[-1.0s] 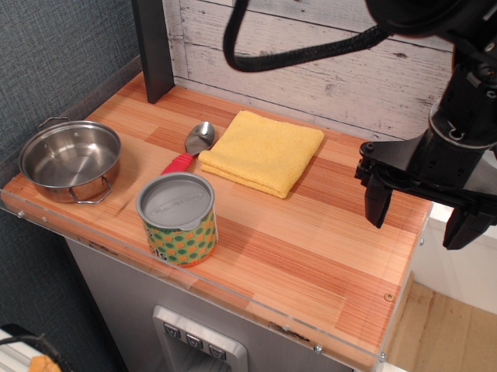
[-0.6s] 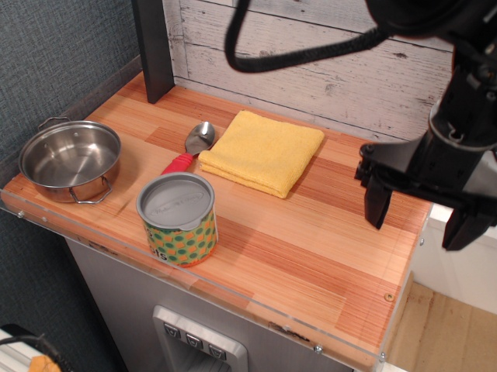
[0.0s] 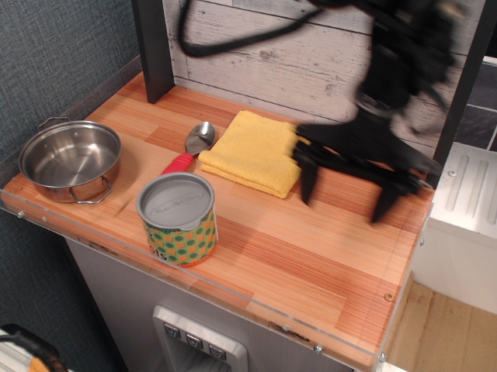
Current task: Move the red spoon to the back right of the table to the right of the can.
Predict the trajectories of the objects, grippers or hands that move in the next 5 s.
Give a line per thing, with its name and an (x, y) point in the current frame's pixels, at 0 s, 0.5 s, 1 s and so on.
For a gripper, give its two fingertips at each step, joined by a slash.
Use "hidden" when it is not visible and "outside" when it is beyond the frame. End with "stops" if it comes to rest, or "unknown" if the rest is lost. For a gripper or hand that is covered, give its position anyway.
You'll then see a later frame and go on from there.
red-handled spoon: (181, 160) (181, 160) (181, 160) (181, 160) (181, 160) (181, 160) (180, 160) (174, 145) (179, 116) (231, 131) (293, 155)
black robot gripper: (306, 204)/(375, 222) (228, 156)/(291, 171) (154, 136)/(207, 149) (144, 145)/(192, 157) (148, 166)/(193, 176) (153, 172)/(194, 183) (160, 174)/(185, 181) (154, 158)/(178, 166) (158, 131)/(184, 140) (209, 148)/(238, 158) (266, 175)/(300, 185)

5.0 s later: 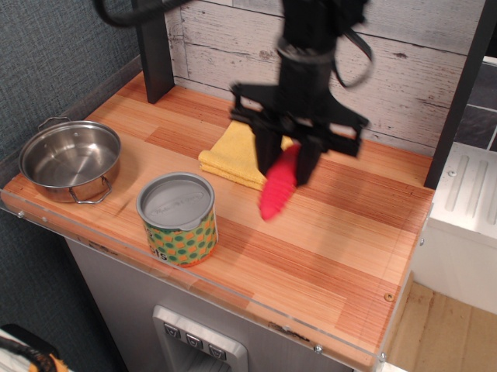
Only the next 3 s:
red-handled spoon: (293, 155) (330, 210) (335, 240) (323, 262) (305, 292) (299, 292) (298, 291)
black robot gripper: (266, 175)/(300, 185) (307, 232)/(343, 241) (314, 263)/(351, 270) (317, 289)/(352, 282) (311, 322)/(339, 301) (300, 317)/(335, 283) (293, 297)/(339, 261)

